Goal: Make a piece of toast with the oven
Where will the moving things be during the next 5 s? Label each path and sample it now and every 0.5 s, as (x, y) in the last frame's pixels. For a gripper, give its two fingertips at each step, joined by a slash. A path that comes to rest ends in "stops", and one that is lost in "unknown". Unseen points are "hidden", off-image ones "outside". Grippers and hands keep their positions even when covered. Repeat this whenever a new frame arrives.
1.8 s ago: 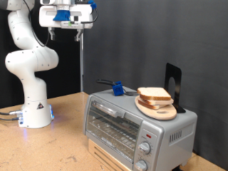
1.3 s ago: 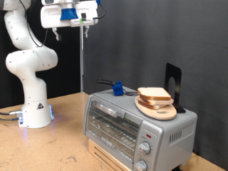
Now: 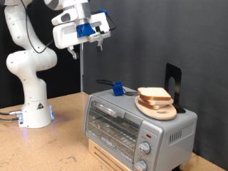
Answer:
glass oven door with handle: (111, 128) (111, 128) (111, 128) (111, 128) (111, 129) (109, 129) (105, 131) (100, 136) (97, 140) (94, 147) (92, 153)
gripper: (78, 58)/(98, 52) (83, 73)/(103, 67) (86, 82)/(106, 75) (85, 94)/(105, 87) (82, 103)/(102, 96) (78, 111)/(98, 106) (67, 116)/(88, 111) (56, 129)/(80, 126) (51, 138)/(75, 134) (40, 145)/(64, 142) (35, 156)/(60, 154)

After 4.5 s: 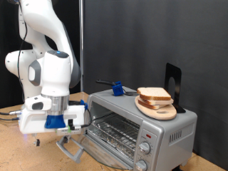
glass oven door with handle: (94, 147) (92, 153) (90, 157) (89, 160) stops
gripper: (40, 145)/(64, 142) (35, 156)/(60, 154) (31, 158)/(55, 157) (26, 157)/(50, 157) (28, 143)/(52, 140) (47, 137)/(68, 126) (71, 117)/(88, 101) (81, 99)/(100, 84) (96, 85)/(109, 67) (100, 70)/(108, 58) (108, 62)/(109, 54)

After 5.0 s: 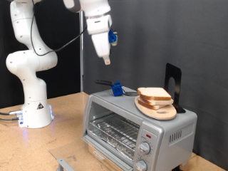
gripper: (108, 62)/(109, 54) (108, 56)/(106, 51) (112, 58)/(110, 54) (109, 56)/(108, 52) (111, 63)/(111, 60) (115, 77)/(113, 73) (117, 84)/(115, 79) (116, 88)/(114, 83) (118, 89)/(116, 83) (118, 90)/(115, 84) (118, 92)/(116, 87)

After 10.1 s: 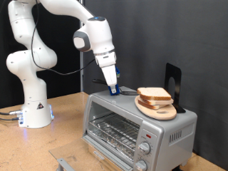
black-handled fork with blue grip block: (115, 88) (115, 87) (115, 87) (116, 80) (113, 76) (104, 77) (98, 79) (92, 81) (96, 85) (103, 87) (106, 87)
gripper: (114, 92)/(112, 86) (113, 90)/(113, 87) (114, 90)/(113, 87) (114, 81)/(112, 78) (114, 79)/(114, 76) (98, 81)/(101, 77) (79, 83)/(83, 79) (82, 85)/(86, 80) (92, 89)/(95, 84) (101, 92)/(103, 86) (103, 91)/(106, 86)

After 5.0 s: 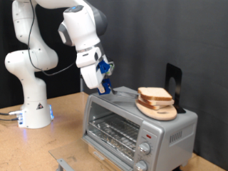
black-handled fork with blue grip block: (106, 87) (107, 87) (110, 84) (108, 77) (107, 78) (110, 83) (115, 86) (120, 87) (127, 88) (131, 89) (130, 84)
bread slice with brown crust: (154, 94) (154, 94) (154, 94) (155, 92) (155, 93) (157, 95) (157, 95) (158, 95) (159, 95) (159, 95) (158, 90)
gripper: (103, 91)/(106, 86) (104, 91)/(106, 85) (108, 88)/(109, 83) (106, 81)/(108, 77) (104, 82)/(107, 77) (106, 87)/(110, 82) (111, 90)/(114, 85) (117, 91)/(120, 87) (125, 92)/(127, 88) (129, 92)/(131, 88) (128, 87)/(130, 84)

